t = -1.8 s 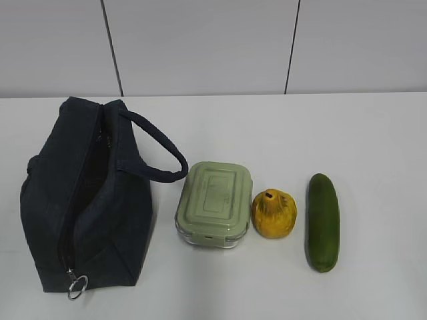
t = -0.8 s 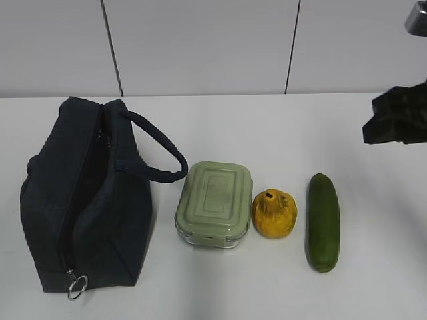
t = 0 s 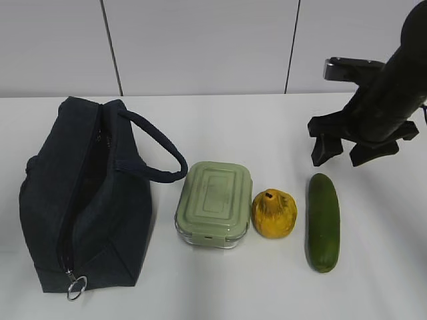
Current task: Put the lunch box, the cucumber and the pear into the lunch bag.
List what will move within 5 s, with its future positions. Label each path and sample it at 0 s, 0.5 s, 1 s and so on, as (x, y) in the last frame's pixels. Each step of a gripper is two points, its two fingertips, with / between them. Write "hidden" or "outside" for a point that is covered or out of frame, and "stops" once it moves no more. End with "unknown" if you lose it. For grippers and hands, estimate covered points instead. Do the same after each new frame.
green cucumber: (323, 223) (323, 223) (325, 224) (327, 225) (327, 221) (328, 211) (307, 161) (221, 91) (76, 65) hidden hidden
robot's left gripper: outside outside/(7, 156) outside/(20, 159) (11, 177)/(38, 173) (27, 193)/(48, 191) (48, 188)/(48, 188) (48, 186)/(48, 186) (44, 185)/(44, 185) stops
robot's right gripper: (317, 161)/(350, 161) (305, 184)/(339, 186) (304, 198)/(333, 200) (307, 197)/(330, 199) (307, 197)/(330, 199) (308, 194)/(330, 195) (304, 148)/(325, 149) (184, 37)/(203, 47) outside/(77, 2) (62, 66)/(86, 62) (60, 48)/(97, 38)

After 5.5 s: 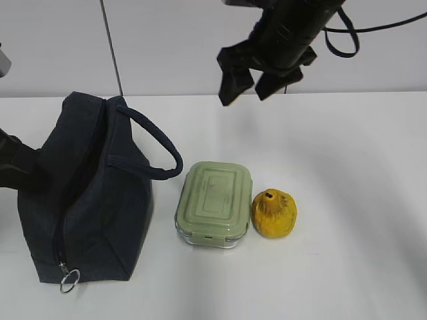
yellow pear: (274, 213) (274, 213) (274, 213) (275, 213) (240, 131) (118, 105) (97, 149) hidden hidden hidden hidden
robot's left gripper: (44, 185)/(44, 185) (44, 185)/(44, 185) (44, 185)/(44, 185) (44, 185)/(44, 185) (44, 185)/(44, 185) (44, 185)/(44, 185) (44, 185)/(44, 185) (43, 185)/(44, 185) (35, 188)/(35, 188) stops
robot's right gripper: (225, 100)/(256, 96) (256, 145)/(287, 136) (260, 210)/(290, 193) (267, 206)/(279, 198) (241, 122)/(253, 117) (111, 75)/(125, 71) (105, 139)/(116, 132) (88, 130)/(120, 113) (187, 105)/(218, 97) (240, 163)/(266, 168) (243, 171)/(259, 189)

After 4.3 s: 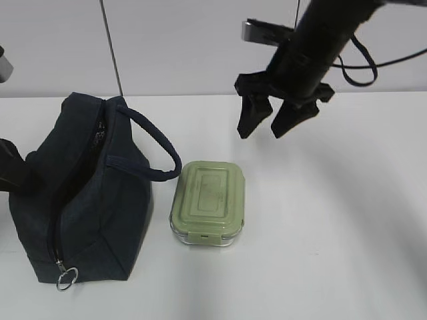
dark blue lunch bag: (83, 190) (83, 190) (83, 190) (83, 190) (83, 190) (83, 190) (83, 190) (83, 190) (84, 189) (92, 187) (90, 186)
green-lidded lunch box: (208, 203) (208, 203) (208, 203) (208, 203) (208, 203) (210, 190) (218, 159) (165, 132) (101, 106) (115, 145) (99, 175)
robot's left gripper: (35, 188)/(35, 188) (35, 188)/(36, 188) (36, 187)/(36, 187) (36, 186)/(36, 186) (36, 185)/(36, 185) (36, 185)/(36, 185) (36, 184)/(36, 184) (36, 184)/(36, 184) (37, 183)/(37, 183) (41, 178)/(41, 178) (41, 178)/(41, 178)
robot's right gripper: (241, 133)/(270, 133) (247, 171)/(266, 185) (240, 187)/(255, 205) (228, 185)/(244, 200) (220, 190)/(238, 203) (219, 198)/(229, 207) (230, 168)/(240, 176) (205, 65)/(218, 74) (103, 76)/(125, 83) (149, 135)/(169, 136) (100, 153)/(122, 153)

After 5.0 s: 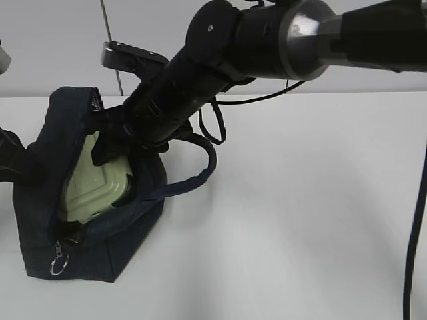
dark blue lunch bag: (90, 186) (89, 186) (89, 186) (88, 186) (112, 178) (177, 177) (187, 180) (193, 182) stops
green-lidded lunch box: (99, 175) (97, 170) (101, 171) (101, 172) (127, 165) (189, 163) hidden (200, 168) (198, 165) stops
robot's left gripper: (41, 178)/(41, 178) (41, 178)/(42, 178) (42, 178)/(42, 178) (42, 178)/(42, 178) (61, 171)/(61, 171) (135, 157)/(135, 157) (132, 141)/(149, 145) (121, 117)/(139, 122) (98, 110)/(117, 116) (97, 99)/(116, 105) (97, 98)/(116, 105)
robot's right gripper: (100, 153)/(122, 153) (81, 149)/(118, 146) (117, 126)/(149, 118) (122, 148)/(151, 140) (168, 143)/(169, 143) (234, 148)/(234, 147) (195, 142)/(229, 135) (202, 96)/(239, 87) (189, 235)/(221, 202) (158, 297)/(186, 264) (131, 287)/(159, 261)

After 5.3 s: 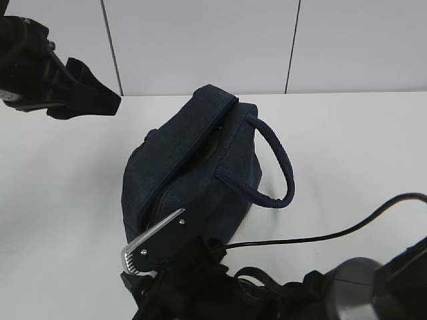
robot's left gripper: (97, 98)/(116, 105) (97, 98)/(116, 105) (85, 135)/(104, 142) (84, 142)/(95, 149) (115, 159)/(120, 166) (111, 163)/(117, 171) (109, 171)/(115, 181) (108, 179)/(113, 191) (122, 175)/(127, 187) (145, 199)/(146, 200) (146, 198)/(146, 199)
robot's right gripper: (126, 280)/(148, 262) (152, 263)/(154, 261) (147, 258)/(147, 258) (149, 272)/(149, 272) (150, 273)/(150, 273) (142, 250)/(142, 250) (138, 194)/(138, 194) (132, 161)/(132, 161) (132, 163)/(132, 163) (141, 136)/(141, 136) (242, 65)/(242, 65)

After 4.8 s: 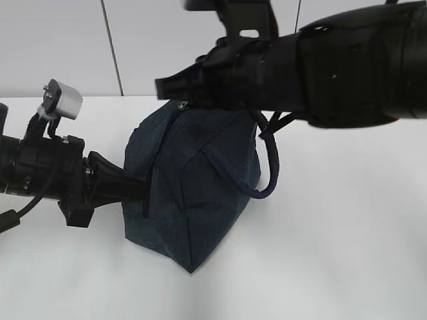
dark blue lunch bag: (191, 177) (193, 181) (192, 187) (190, 183) stops
robot's left gripper: (147, 194)/(147, 194) (146, 199)/(146, 199) (144, 198)/(144, 198) (135, 187)/(142, 199) (49, 164)/(65, 177) outside outside stops
robot's right gripper: (203, 81)/(203, 81) (265, 75)/(265, 75) (266, 116)/(266, 116) (256, 64)/(283, 66) (285, 75)/(314, 71) (414, 189)/outside outside stops

